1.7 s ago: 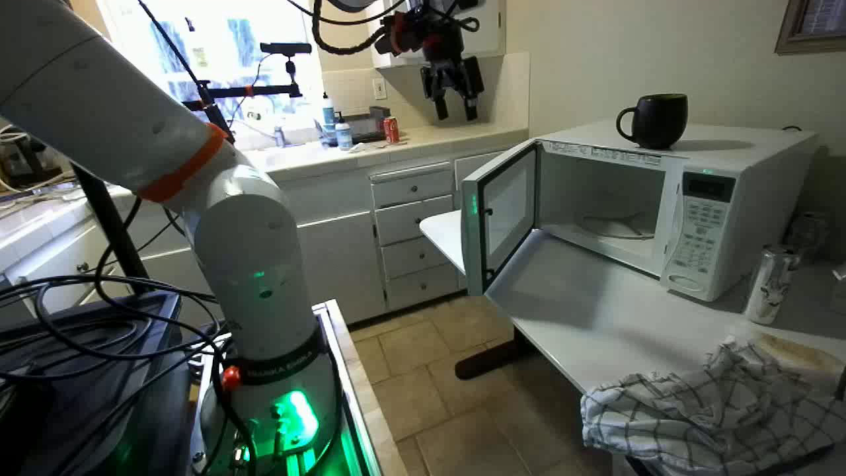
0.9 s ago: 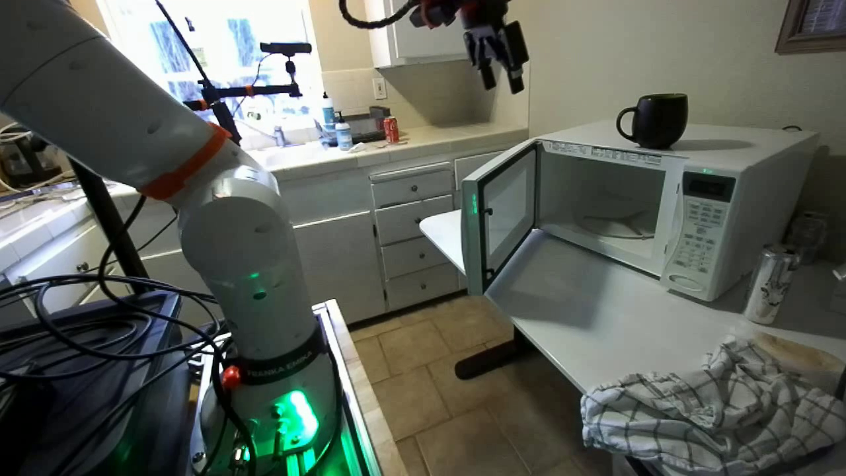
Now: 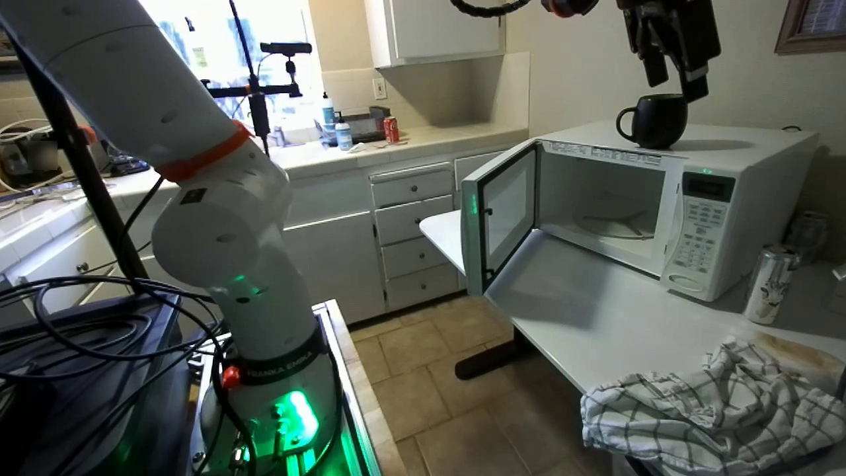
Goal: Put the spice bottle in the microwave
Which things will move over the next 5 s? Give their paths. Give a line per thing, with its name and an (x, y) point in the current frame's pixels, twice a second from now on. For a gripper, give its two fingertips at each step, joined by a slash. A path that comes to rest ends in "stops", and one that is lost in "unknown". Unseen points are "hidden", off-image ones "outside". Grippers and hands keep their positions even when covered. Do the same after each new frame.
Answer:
gripper: (699, 98)/(661, 85) (800, 146)/(740, 121) (794, 270)/(752, 220) (812, 276)/(770, 224) outside/(838, 266) outside/(844, 345) outside outside/(839, 358) outside/(817, 358) outside/(837, 362) outside/(843, 359)

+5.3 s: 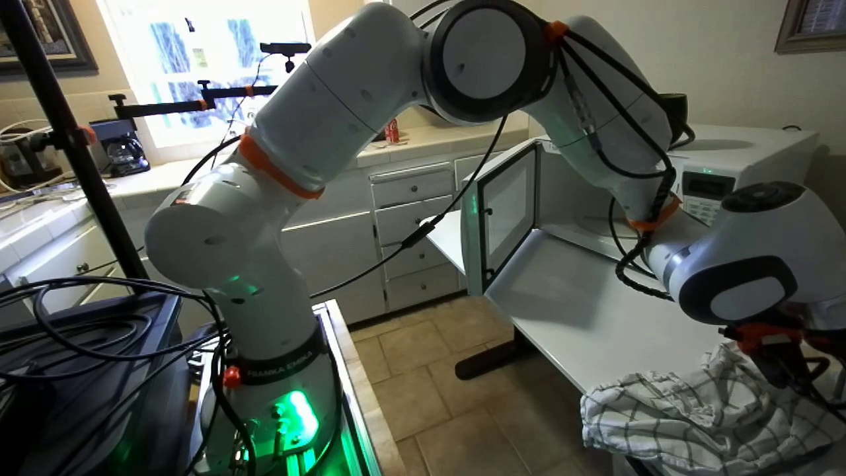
small spice bottle with black cap: hidden hidden hidden hidden (659, 273) (610, 260) (588, 232) (591, 227) (606, 221) (605, 219) (615, 221)
gripper: outside outside outside (771, 286)/(744, 272) (676, 271)/(652, 260) (621, 261)/(597, 254) (596, 220)/(574, 219) (606, 223)/(584, 220) (620, 214)/(599, 211) (613, 210)/(592, 208) (627, 214)/(606, 213)

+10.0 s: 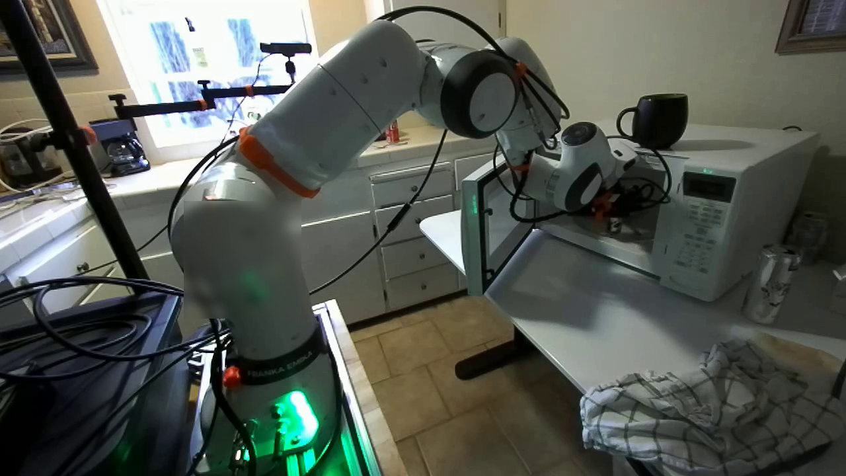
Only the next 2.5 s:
gripper: (630, 208)/(597, 208) (618, 217)/(584, 215) (615, 221)/(580, 218) (598, 222)/(562, 215) (578, 224)/(544, 213) (601, 243)/(564, 232)

